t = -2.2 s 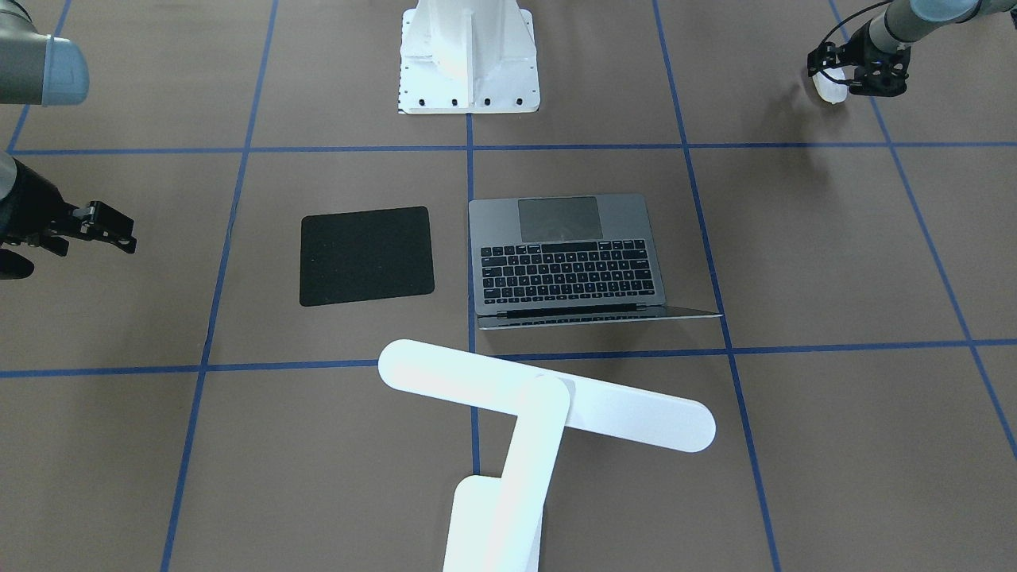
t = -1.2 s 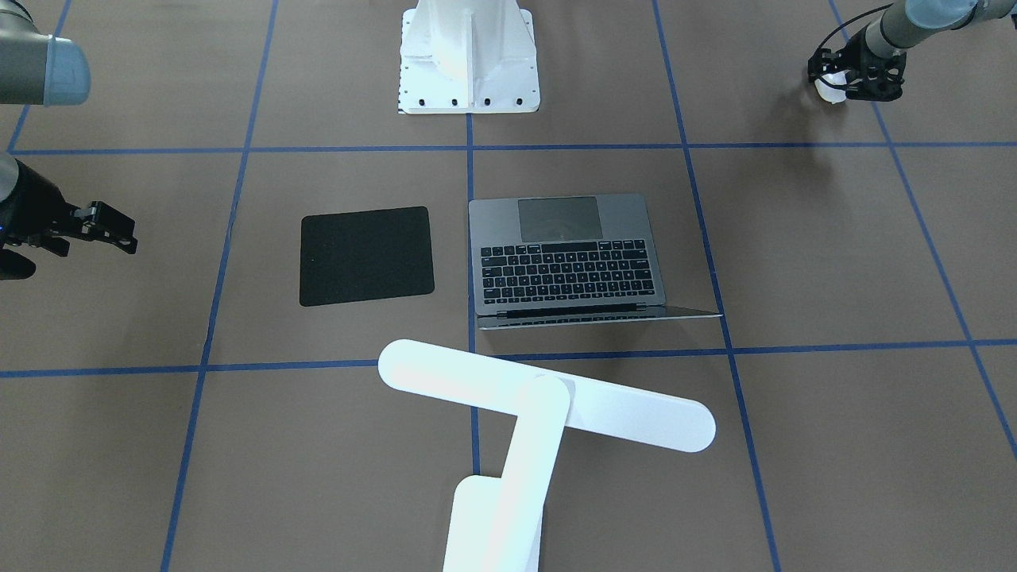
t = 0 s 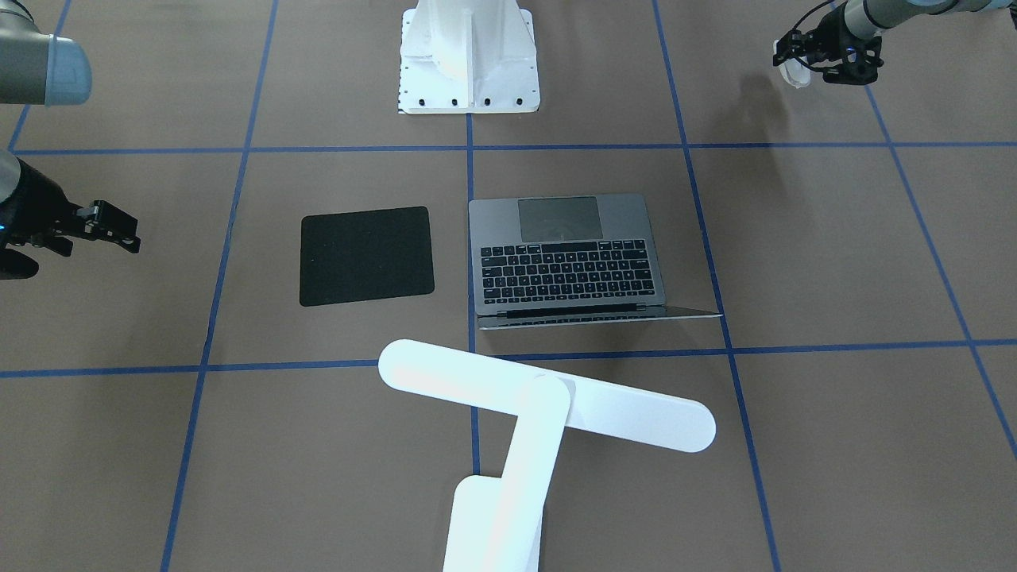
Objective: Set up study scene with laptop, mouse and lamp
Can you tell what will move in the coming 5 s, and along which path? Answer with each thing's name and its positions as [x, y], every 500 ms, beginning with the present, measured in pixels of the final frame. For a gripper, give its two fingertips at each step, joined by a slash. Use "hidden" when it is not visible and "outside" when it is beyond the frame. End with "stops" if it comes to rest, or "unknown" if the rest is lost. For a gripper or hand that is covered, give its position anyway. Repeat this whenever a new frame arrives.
white computer mouse: [793, 67] [715, 105] [637, 144] [559, 183] [467, 206] [384, 228] [380, 236] [377, 243] [382, 244] stops
robot's left gripper: [800, 64]/[774, 62] [749, 89]/[725, 89] [668, 141]/[641, 146] [563, 176]/[531, 183] [460, 215]/[425, 223] [404, 222]/[368, 228] [399, 242]/[364, 244] [400, 241]/[365, 243] [402, 239]/[364, 243] [406, 235]/[353, 240] [412, 230]/[354, 236]
robot's right gripper: [136, 248]/[73, 251] [139, 250]/[76, 253] [140, 255]/[77, 257] [140, 263]/[78, 265] [125, 263]/[63, 264] [120, 265]/[58, 265] [121, 265]/[58, 265] [121, 266]/[58, 267] [121, 267]/[58, 267] [121, 267]/[59, 267] [112, 267]/[49, 269]

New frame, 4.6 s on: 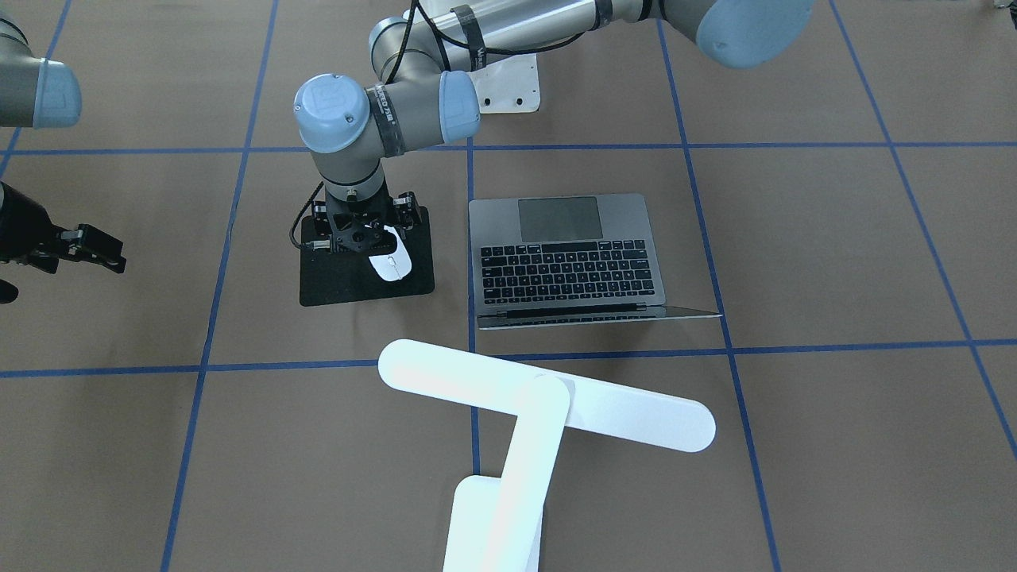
robot's left gripper: [404, 235]/[350, 240] [432, 229]/[374, 236] [577, 207]/[519, 208] [750, 202]/[690, 200] [937, 209]/[873, 205] outside outside outside outside stops
robot's right gripper: [121, 267]/[58, 267] [106, 267]/[42, 269] [60, 259]/outside outside outside outside outside outside outside outside outside

